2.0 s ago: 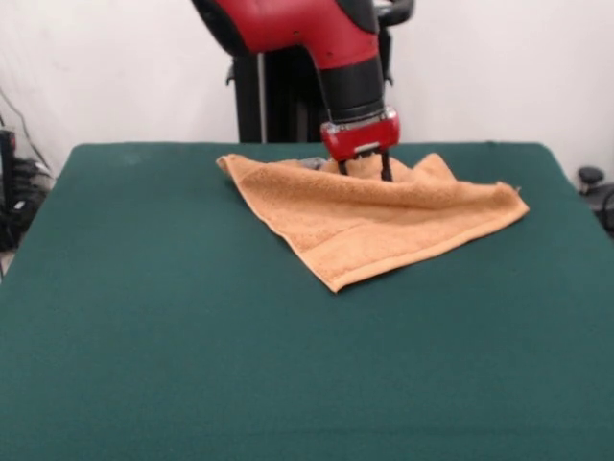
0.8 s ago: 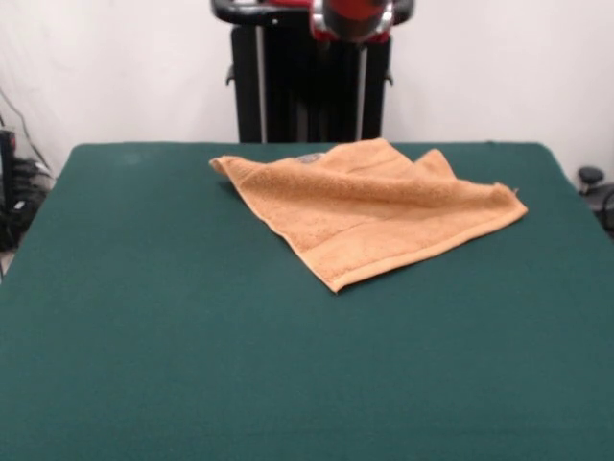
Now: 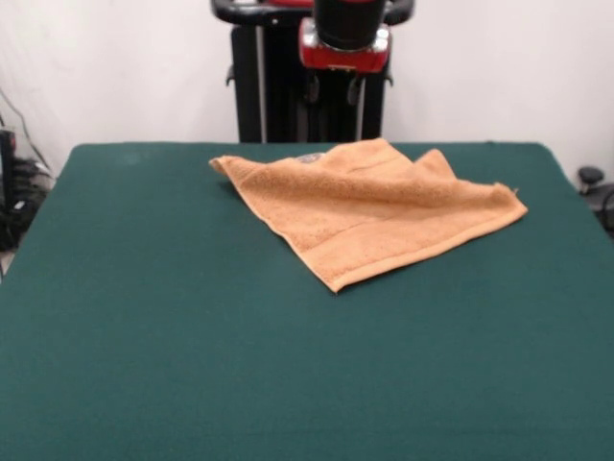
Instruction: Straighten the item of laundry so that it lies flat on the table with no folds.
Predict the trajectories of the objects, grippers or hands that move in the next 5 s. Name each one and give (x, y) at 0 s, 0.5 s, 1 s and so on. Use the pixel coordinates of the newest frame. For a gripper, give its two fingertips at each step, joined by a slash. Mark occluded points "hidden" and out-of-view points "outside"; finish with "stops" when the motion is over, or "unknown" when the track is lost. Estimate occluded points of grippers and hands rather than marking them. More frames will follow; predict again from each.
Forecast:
gripper: (348, 101)/(318, 98) (346, 123)/(315, 120) (345, 155)/(312, 152) (359, 170)/(322, 166) (361, 181)/(325, 177) (352, 194)/(318, 191) (347, 214)/(314, 211) (335, 228)/(304, 226) (336, 229)/(305, 228) (340, 229)/(310, 229) (341, 229)/(310, 230)

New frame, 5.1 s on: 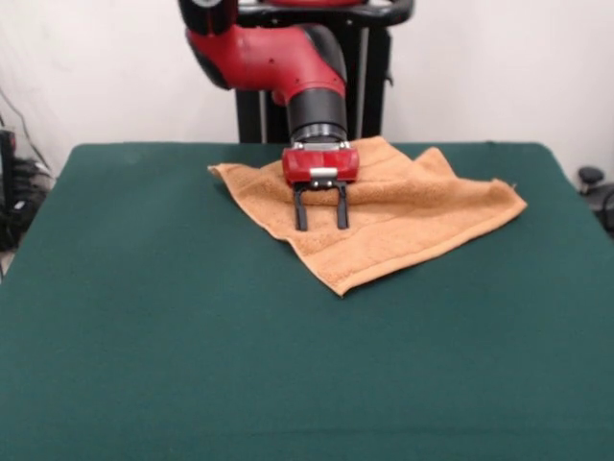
gripper: (341, 229)/(311, 230) (341, 230)/(311, 234) (341, 230)/(311, 235) (341, 227)/(312, 235) (341, 230)/(312, 236) (341, 232)/(311, 236) (340, 233)/(310, 235) (338, 228)/(307, 225) (335, 214)/(306, 210) (337, 202)/(308, 198) (341, 198)/(311, 194)

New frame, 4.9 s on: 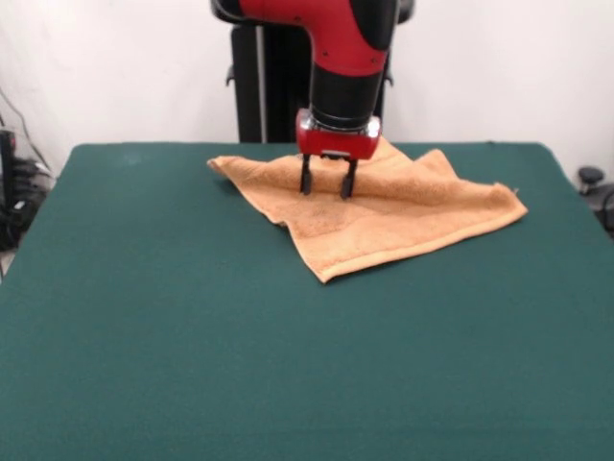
gripper: (340, 198)/(310, 194) (352, 198)/(322, 194) (358, 205)/(328, 202) (358, 239)/(328, 235) (358, 240)/(327, 236) (343, 241)/(343, 241) stops

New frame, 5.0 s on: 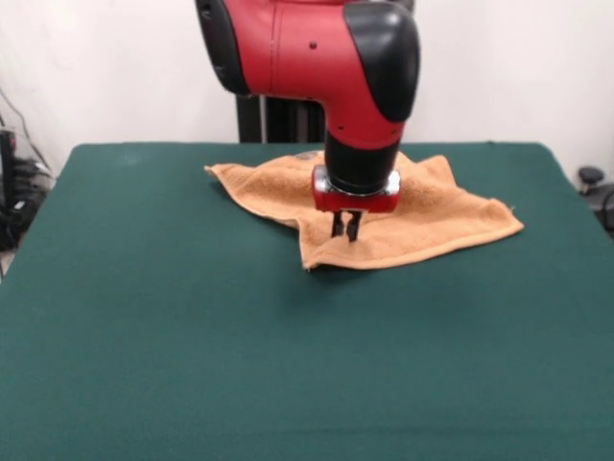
orange towel: (364, 203) (364, 203) (364, 203) (364, 203) (364, 203) (364, 203) (364, 203) (364, 203) (363, 203) (361, 213) (358, 235)
gripper: (343, 244)/(343, 244) (343, 244)/(343, 244) (343, 245)/(343, 245) (343, 246)/(343, 246) (343, 244)/(343, 244) (345, 244)/(345, 244) (345, 244)/(345, 244) (345, 245)/(345, 245) (345, 246)/(345, 246) (344, 254)/(344, 254) (342, 288)/(342, 288)

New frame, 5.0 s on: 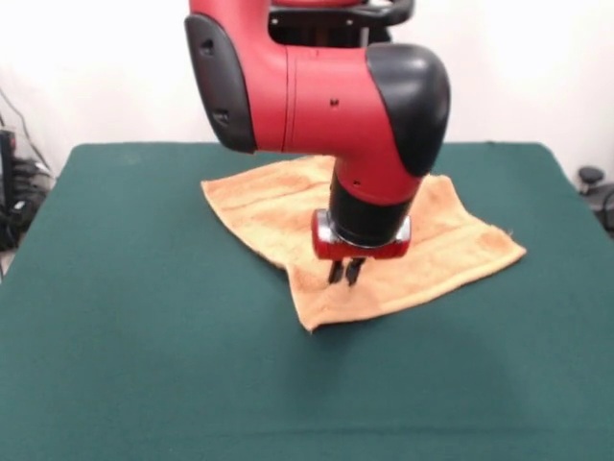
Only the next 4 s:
orange towel: (358, 231) (356, 261) (356, 272) (356, 277) stops
gripper: (342, 288)/(342, 288) (348, 328)/(348, 328) (353, 341)/(353, 341) (371, 342)/(334, 342) (373, 341)/(336, 342) (388, 291)/(353, 291) (395, 154)/(360, 152) (369, 87)/(335, 84) (370, 79)/(338, 76)

